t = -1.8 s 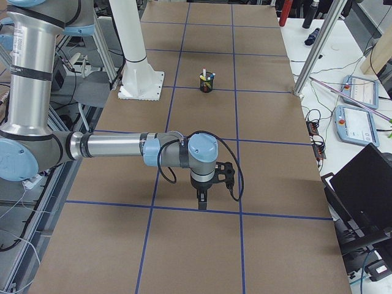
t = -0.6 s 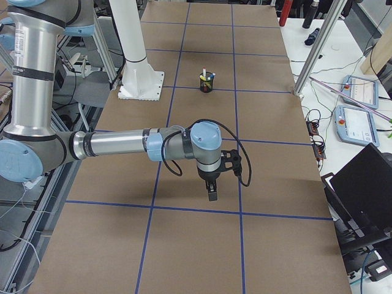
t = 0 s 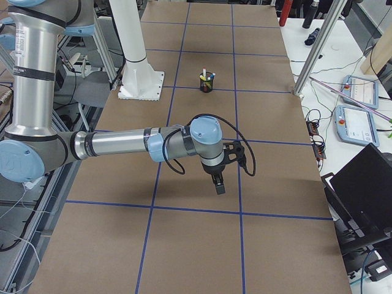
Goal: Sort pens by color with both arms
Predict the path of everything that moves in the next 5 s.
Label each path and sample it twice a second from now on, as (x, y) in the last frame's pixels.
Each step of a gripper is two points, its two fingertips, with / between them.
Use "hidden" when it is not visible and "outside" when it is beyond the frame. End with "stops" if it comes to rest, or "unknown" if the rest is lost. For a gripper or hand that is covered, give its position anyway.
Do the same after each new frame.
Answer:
robot's left gripper: outside outside (236, 2)/(230, 5) (232, 19)/(227, 24) (219, 36)/(217, 43) (214, 52)/(214, 62) (213, 64)/(213, 75) (214, 68)/(214, 76) (215, 71)/(214, 77) stops
robot's right gripper: (216, 170)/(221, 190) (221, 162)/(226, 183) stops

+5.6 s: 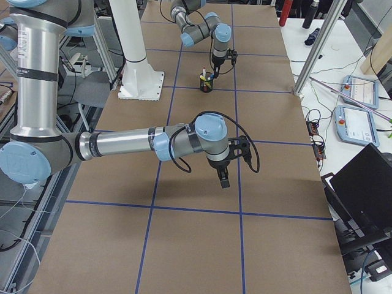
blue highlighter pen: (209, 81) (209, 81) (209, 81) (209, 81) (208, 81) (208, 80) (210, 75) (212, 69) (217, 65) (234, 73) (251, 80)
robot's left gripper: (215, 73)/(214, 78) (215, 73)/(214, 77) (214, 73)/(214, 77) (214, 73)/(214, 76) (214, 73)/(213, 76) (213, 73)/(213, 76) (212, 70)/(212, 72) (210, 61)/(210, 63) (219, 54)/(219, 56) (235, 54)/(234, 55) (251, 67)/(251, 68)

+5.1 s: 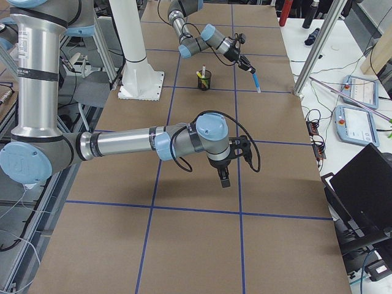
blue highlighter pen: (256, 82) (257, 87) (258, 93) (257, 97) (253, 100) (249, 103) stops
robot's left gripper: (254, 71)/(254, 72) (258, 81)/(258, 83) (258, 87)/(258, 89) (255, 90)/(256, 92) (253, 90)/(253, 94) (249, 89)/(248, 95) (241, 82)/(238, 92) (229, 69)/(225, 79) (223, 48)/(217, 58) (230, 35)/(223, 43) (236, 27)/(228, 35)
robot's right gripper: (222, 163)/(226, 183) (223, 165)/(227, 185) (223, 166)/(228, 186) (224, 166)/(228, 186) (224, 166)/(229, 187) (224, 166)/(229, 186) (225, 165)/(229, 185) (228, 156)/(233, 177) (229, 134)/(232, 154) (234, 104)/(232, 120) (226, 74)/(222, 86)

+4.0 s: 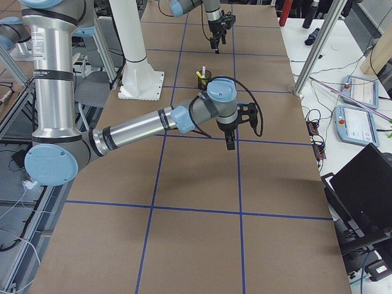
robot's left gripper: (224, 47)/(218, 56) (231, 34)/(224, 42) (236, 27)/(228, 34) (237, 23)/(228, 30) (236, 21)/(228, 27) (237, 20)/(229, 25) stops
robot's right gripper: (229, 132)/(232, 152) (234, 101)/(232, 117) (226, 73)/(221, 84) (221, 62)/(217, 69) (216, 57)/(211, 62) (208, 58)/(204, 62) (205, 63)/(203, 66) (205, 66)/(204, 68) stops

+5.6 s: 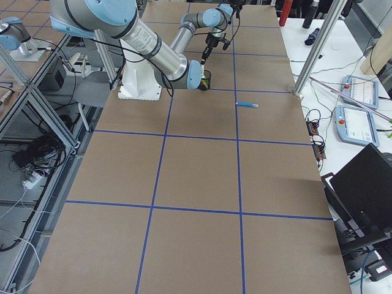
white marker with red cap: (203, 74) (216, 68) (228, 62) (238, 63) (244, 72) (251, 80) (254, 86) (252, 87) (249, 91) (247, 94) (247, 94)
robot's left gripper: (237, 19)/(229, 24) (237, 19)/(229, 24) (237, 19)/(229, 25) (237, 20)/(229, 25) (237, 20)/(229, 26) (237, 21)/(230, 27) (238, 22)/(231, 28) (238, 23)/(231, 28) (238, 22)/(231, 28) (238, 22)/(231, 28) (236, 27)/(230, 33)
robot's right gripper: (202, 64)/(202, 65) (209, 54)/(208, 55) (222, 46)/(221, 48) (236, 52)/(236, 54) (247, 66)/(247, 68) (250, 78)/(250, 80) (245, 81)/(244, 83) (243, 83)/(243, 85) (243, 80)/(243, 85) (247, 73)/(246, 82) (251, 75)/(250, 85)

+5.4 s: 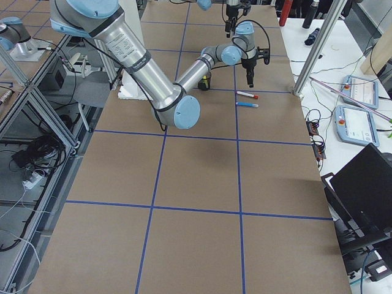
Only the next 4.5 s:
robot's left gripper: (231, 34)/(227, 40) (221, 46)/(216, 53) (208, 51)/(206, 59) (203, 60)/(205, 69) (202, 67)/(208, 76) (203, 70)/(208, 78) (203, 73)/(207, 79) (201, 74)/(205, 80) stops
robot's right gripper: (252, 78)/(252, 89) (251, 91)/(254, 104) (249, 99)/(253, 112) (249, 99)/(253, 113) (249, 100)/(254, 113) (250, 102)/(255, 115) stops

